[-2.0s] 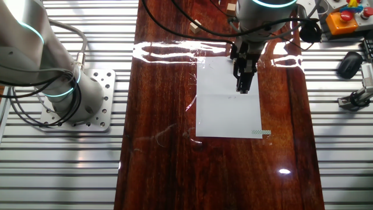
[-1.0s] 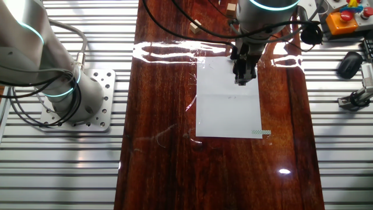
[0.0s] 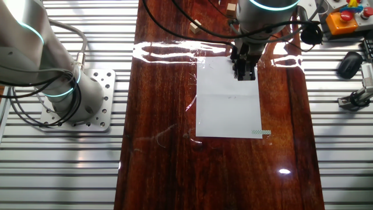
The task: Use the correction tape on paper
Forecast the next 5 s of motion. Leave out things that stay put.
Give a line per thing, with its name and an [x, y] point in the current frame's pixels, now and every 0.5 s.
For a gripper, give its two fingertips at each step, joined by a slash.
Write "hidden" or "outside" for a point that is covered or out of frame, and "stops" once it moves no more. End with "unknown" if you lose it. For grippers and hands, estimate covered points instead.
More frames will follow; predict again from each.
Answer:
gripper: [238, 77]/[238, 77] [238, 77]/[238, 77] [237, 77]/[237, 77] [238, 77]/[238, 77] [237, 77]/[237, 77] [257, 79]/[257, 79] [263, 77]/[263, 77] [263, 77]/[263, 77] [257, 74]/[257, 74] [241, 71]/[241, 71] [243, 70]/[243, 70]

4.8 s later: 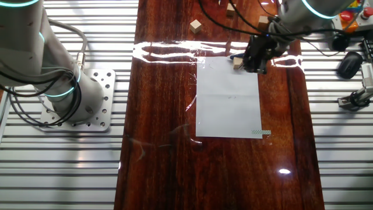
gripper: [243, 70]/[243, 70] [242, 70]/[242, 70] [244, 60]/[244, 66] [244, 52]/[245, 58] [243, 53]/[244, 58] [246, 49]/[247, 54] [246, 48]/[247, 53] [246, 49]/[246, 54] [247, 50]/[248, 57] stops

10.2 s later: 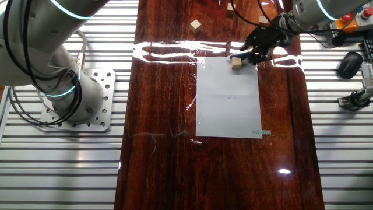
blue correction tape dispenser: [242, 56] [242, 56] [241, 56] [241, 55] [241, 55] [243, 52] [254, 47] [258, 48] [252, 55] [248, 60] [248, 61]
gripper: [242, 53]/[243, 62] [240, 53]/[242, 62] [239, 53]/[241, 63] [240, 56]/[240, 62] [240, 57]/[240, 61] [243, 53]/[244, 57] [254, 48]/[255, 51] [253, 51]/[254, 55] [252, 58]/[253, 61] [249, 60]/[251, 63] [249, 62]/[250, 66]

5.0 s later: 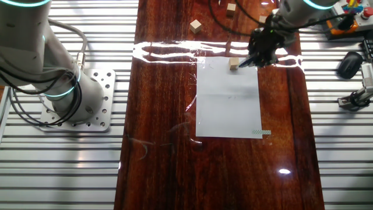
blue correction tape dispenser: [248, 61] [246, 67] [245, 72] [242, 77] [240, 82] [240, 84] [241, 87] [241, 88] stops
gripper: [249, 62]/[250, 66] [247, 68]/[249, 72] [246, 69]/[249, 72] [246, 69]/[248, 72] [242, 82]/[244, 85] [242, 83]/[244, 86] [243, 85]/[245, 89] [242, 87]/[244, 90] stops

